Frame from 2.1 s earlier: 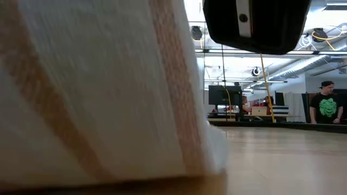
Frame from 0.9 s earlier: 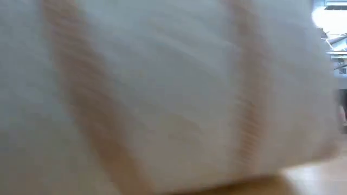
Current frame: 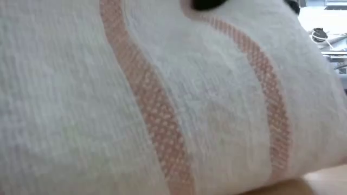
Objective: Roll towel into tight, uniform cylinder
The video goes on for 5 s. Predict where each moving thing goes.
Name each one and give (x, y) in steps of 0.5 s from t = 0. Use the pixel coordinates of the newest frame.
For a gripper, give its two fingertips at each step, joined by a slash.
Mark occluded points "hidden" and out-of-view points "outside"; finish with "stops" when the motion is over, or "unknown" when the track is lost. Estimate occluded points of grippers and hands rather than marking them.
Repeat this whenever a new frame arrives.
white towel with red stripes: (165, 97) (164, 97) (169, 97) (195, 97) (228, 98) (233, 106) (261, 120) (271, 128) (270, 135) (267, 135) (261, 121)
robot's left gripper: outside (108, 24)/outside (113, 91)/outside outside outside (194, 11)/(193, 6) (228, 54)/(228, 50) (230, 105)/(230, 102) (227, 115)/(228, 108) (224, 120)/(225, 113) (231, 32)/(231, 27)
robot's right gripper: (210, 7)/(210, 7) (209, 4)/(209, 4) (196, 11)/(196, 11) outside outside outside outside outside outside/(330, 61) outside outside

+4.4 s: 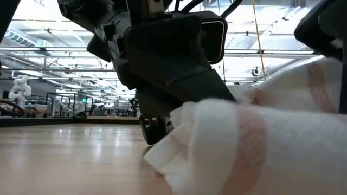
white towel with red stripes: (268, 138) (262, 124) (256, 109) (255, 105) (265, 119) (266, 129) (251, 127) (235, 129) (227, 135) (234, 141) (239, 146)
robot's left gripper: (224, 121)/(225, 113) (236, 33)/(236, 29) outside outside (249, 67)/(249, 61) (216, 136)/(218, 108) (165, 43)/outside outside (149, 35)/outside (180, 97)/(106, 90) (165, 153)/outside
robot's right gripper: outside outside outside outside outside outside outside (306, 101)/(305, 101) (310, 156)/(309, 156) (286, 148)/(280, 150) (301, 62)/(268, 89)

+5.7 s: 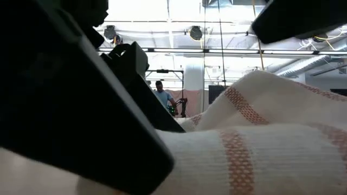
white towel with red stripes: (244, 146) (239, 155) (228, 147) (216, 143) (204, 141) (202, 122) (212, 91) (214, 100) (216, 109) (212, 121) (204, 129)
robot's left gripper: (176, 151)/(143, 176) (183, 150)/(160, 171) (188, 76)/(175, 33) (172, 73)/(130, 54) (160, 141)/(121, 176) (161, 141)/(161, 141) (213, 46)/(215, 38) (169, 80)/(169, 71) (172, 104)/(173, 96) (181, 104)/(182, 90) (117, 71)/(110, 6)
robot's right gripper: outside/(255, 37) outside/(256, 144) (286, 189)/(256, 171) (250, 181)/(244, 177) (239, 182)/(234, 179) (314, 108)/(278, 119) outside outside/(310, 60) (283, 60)/(242, 85) (255, 115)/(249, 117) (259, 144)/(253, 145)

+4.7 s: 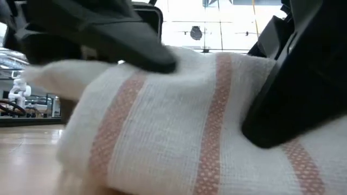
white towel with red stripes: (209, 127) (201, 130) (175, 133) (173, 141) (173, 144) (173, 142) (173, 144) (175, 146) (180, 141) (185, 137) (195, 137)
robot's left gripper: (148, 129)/(149, 88) (135, 23)/outside outside (138, 40)/outside (119, 102)/(45, 23) (127, 29)/outside (92, 99)/(72, 84) (95, 123)/(39, 95) (97, 129)/(45, 107) (99, 132)/(52, 114) (124, 134)/(99, 118)
robot's right gripper: (254, 139)/(252, 139) (265, 151)/(258, 152) (222, 176)/(217, 178) (205, 170)/(203, 174) (199, 168)/(197, 172) (201, 162)/(197, 178) (198, 160)/(194, 175) (194, 141)/(189, 158) (209, 88)/(191, 134) outside/(237, 64) outside/(243, 64)

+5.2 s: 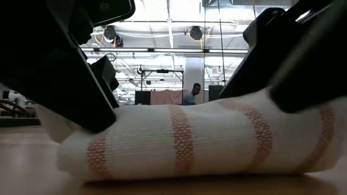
white towel with red stripes: (201, 138) (201, 139) (201, 140) (196, 140) (190, 140) (176, 140) (165, 141) (163, 135) (152, 119) (130, 106) (136, 103)
robot's left gripper: (127, 135)/(103, 119) (128, 136)/(106, 120) (125, 138)/(101, 123) (124, 139)/(100, 124) (132, 17)/outside (138, 57)/(110, 20) (114, 55)/outside (97, 52)/outside outside (80, 12)/outside (107, 47)/outside
robot's right gripper: (281, 97)/(225, 99) (299, 70)/(231, 90) (277, 126)/(228, 115) outside/(235, 158) (261, 191)/(240, 170) (243, 191)/(236, 184) outside (255, 177)/(253, 186) (216, 103)/(219, 118) (152, 94)/(156, 102) (171, 80)/(177, 92)

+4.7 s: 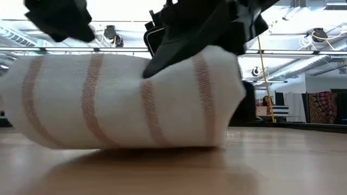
white towel with red stripes: (122, 100) (140, 105) (136, 108) (141, 114) (153, 126) (163, 137) (163, 138) (162, 136) (157, 130) (157, 130) (155, 134)
robot's left gripper: (89, 37)/outside (100, 54)/outside (100, 114)/(47, 92) (53, 108)/(32, 96) (127, 110)/(124, 101) (109, 141)/(105, 132) (112, 143)/(109, 134) (115, 143)/(112, 133) (110, 89)/(98, 66) (116, 27)/outside (130, 104)/(47, 120)
robot's right gripper: (153, 81)/(158, 91) (179, 78)/(185, 91) (167, 82)/(172, 94) (188, 28)/(191, 92) outside/(234, 58) (226, 42)/(215, 71) (200, 88)/(196, 102) (193, 143)/(192, 137) (183, 148)/(186, 141) (180, 147)/(184, 141) (183, 151)/(184, 140)

